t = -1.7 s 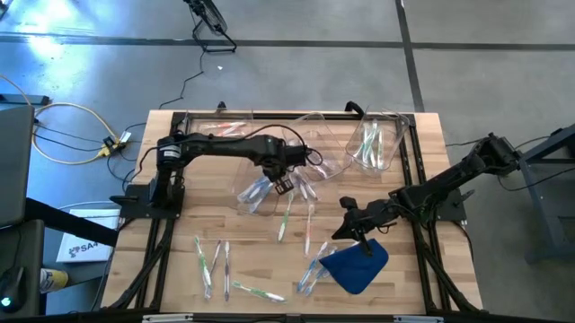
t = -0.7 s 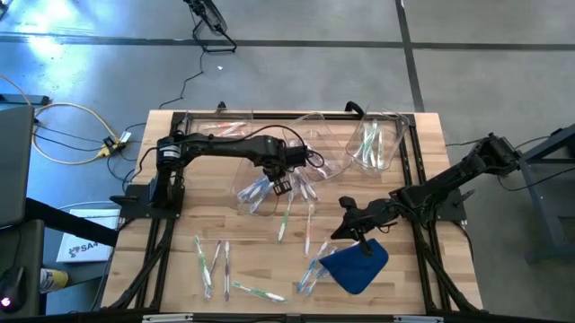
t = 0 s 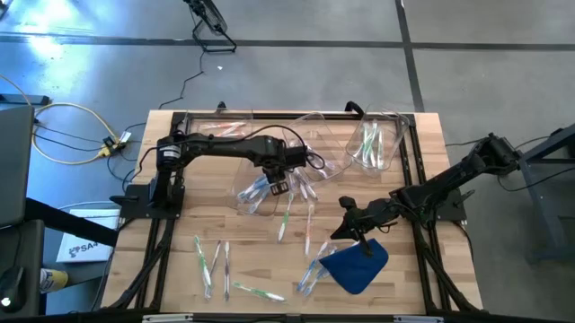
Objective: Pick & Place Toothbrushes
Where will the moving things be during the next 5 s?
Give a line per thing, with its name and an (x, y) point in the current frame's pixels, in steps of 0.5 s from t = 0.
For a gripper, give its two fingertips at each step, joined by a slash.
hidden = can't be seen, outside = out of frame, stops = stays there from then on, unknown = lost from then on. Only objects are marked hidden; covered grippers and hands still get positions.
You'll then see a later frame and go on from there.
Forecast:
robot's left gripper: (274, 169)/(275, 175) (264, 152)/(267, 157) (273, 188)/(275, 194) (288, 213)/(288, 220) (301, 225)/(301, 233) (300, 225)/(297, 232) (294, 223)/(292, 230) (279, 223)/(277, 230) (269, 217)/(267, 224) (264, 229)/(262, 236) (262, 228)/(262, 235)
robot's right gripper: (331, 238)/(331, 238) (331, 238)/(331, 238) (329, 234)/(328, 233) (328, 234)/(328, 233) (328, 234)/(328, 233) (328, 234)/(328, 233) (326, 230)/(326, 230) (323, 224)/(323, 224) (318, 194)/(318, 194) (305, 199)/(305, 199) (304, 198)/(304, 197)

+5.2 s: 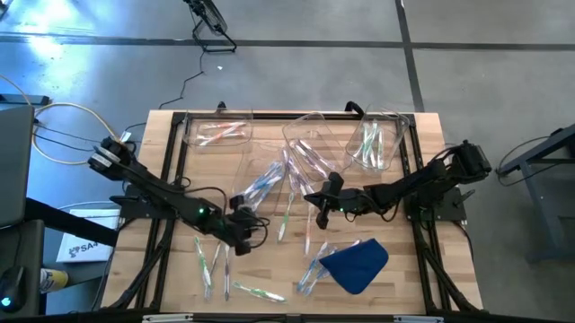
clear container with blue toothbrushes: (260, 178) (261, 171) (260, 168) (260, 168) (260, 168) (260, 168) (260, 168) (259, 168) (252, 176) (248, 181) (247, 181)
robot's left gripper: (259, 223)/(260, 229) (256, 208)/(257, 214) (262, 218)/(262, 224) (267, 226)/(267, 233) (269, 227)/(269, 234) (265, 206)/(264, 213) (259, 190)/(259, 197) (237, 182)/(237, 188) (220, 189)/(221, 195) (219, 187)/(220, 193) (244, 191)/(244, 199)
robot's right gripper: (304, 198)/(304, 197) (305, 199)/(305, 199) (304, 202)/(304, 202) (296, 205)/(296, 205) (292, 205)/(292, 205) (294, 210)/(294, 210) stops

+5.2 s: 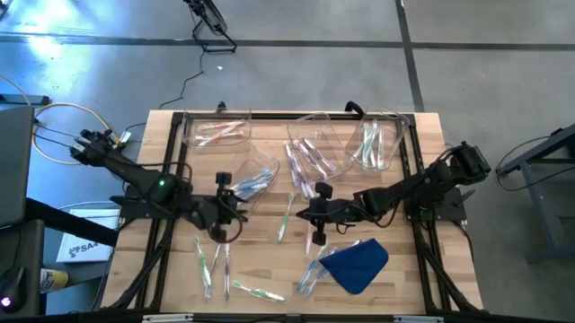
robot's left gripper: (249, 202)/(248, 209) (255, 207)/(254, 215) (261, 210)/(260, 217) (264, 210)/(263, 218) (264, 210)/(263, 218) (264, 210)/(263, 218) (263, 218)/(261, 226) (266, 217)/(264, 224) (267, 210)/(266, 218) (258, 191)/(259, 199) (222, 174)/(224, 182)
robot's right gripper: (297, 216)/(297, 215) (298, 220)/(298, 220) (298, 220)/(298, 219) (298, 220)/(298, 219) (298, 219)/(298, 219) (295, 212)/(295, 212) (294, 199)/(294, 198) (292, 184)/(292, 184) (290, 204)/(290, 204) stops

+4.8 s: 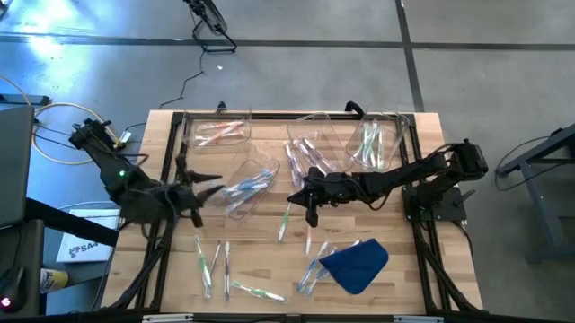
robot's left gripper: (226, 176)/(228, 184) (226, 190)/(227, 198) (226, 195)/(226, 203) (225, 188)/(225, 195) (216, 183)/(216, 191) (216, 197)/(215, 205) stops
robot's right gripper: (288, 200)/(288, 200) (289, 198)/(289, 198) (288, 194)/(288, 193) (289, 198)/(289, 198) (295, 200)/(295, 199) (294, 207)/(294, 207) (290, 210)/(290, 210) (290, 213)/(290, 213) (290, 213)/(290, 213) (288, 215)/(288, 215) (299, 217)/(299, 217)

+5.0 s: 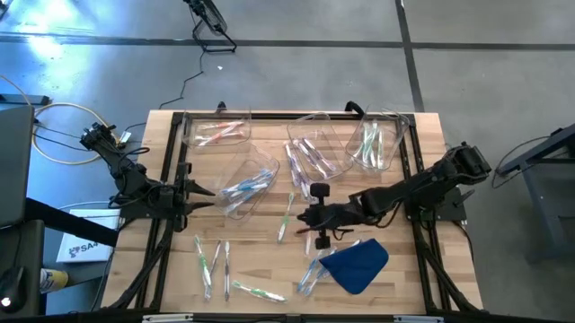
orange and white toothbrush: (310, 230) (310, 230) (310, 230) (310, 230) (310, 230) (310, 230) (311, 230) (312, 231) (317, 230) (322, 229) (323, 229)
robot's right gripper: (299, 217)/(299, 217) (302, 219)/(302, 218) (300, 221)/(301, 217) (299, 220)/(301, 218) (301, 215)/(302, 215) (304, 226)/(304, 226) (308, 226)/(308, 226) (308, 229)/(308, 229) (313, 228)/(313, 228) (319, 227)/(319, 227) (329, 225)/(329, 225)

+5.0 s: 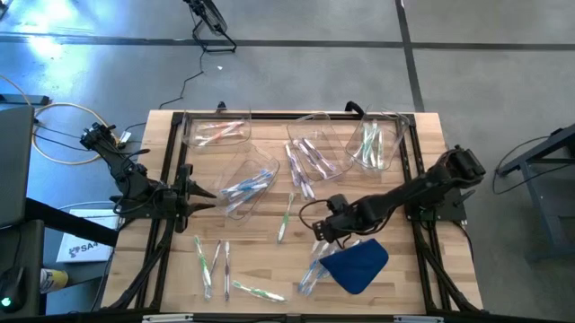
robot's right gripper: (329, 225)/(329, 225) (328, 221)/(328, 221) (318, 229)/(318, 229) (318, 229)/(318, 229) (319, 235)/(319, 235) (318, 237)/(319, 236) (314, 235)/(321, 233) (309, 227)/(317, 226) (314, 224)/(323, 223) (313, 228)/(324, 227) (315, 231)/(325, 230)

